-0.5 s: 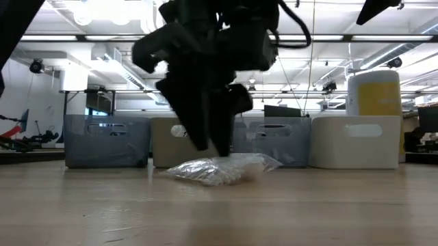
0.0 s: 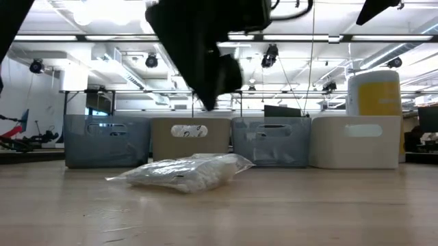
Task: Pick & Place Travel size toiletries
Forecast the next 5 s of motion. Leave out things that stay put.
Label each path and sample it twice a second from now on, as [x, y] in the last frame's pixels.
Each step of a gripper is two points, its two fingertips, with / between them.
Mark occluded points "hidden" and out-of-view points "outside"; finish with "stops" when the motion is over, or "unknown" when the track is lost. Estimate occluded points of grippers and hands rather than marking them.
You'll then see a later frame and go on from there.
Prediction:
clear plastic bag of white toiletries: [186, 172] [176, 169] [166, 167] [179, 126] [192, 86] [210, 68] hidden hidden hidden hidden hidden
robot's left gripper: [202, 110]/[186, 87] [218, 144]/[204, 139] [183, 173]/[166, 170] [186, 159]/[181, 157] [186, 84]/[186, 84] [194, 69]/[194, 69] [194, 114]/[194, 114] [193, 114]/[192, 115] [190, 64]/[197, 54] outside outside
robot's right gripper: [364, 0]/[359, 25] [363, 1]/[359, 25] [362, 2]/[359, 26] [358, 4]/[356, 26] [359, 4]/[356, 26] [356, 4]/[353, 25] [356, 4]/[353, 25] [356, 4]/[353, 25] outside/[354, 22] outside outside

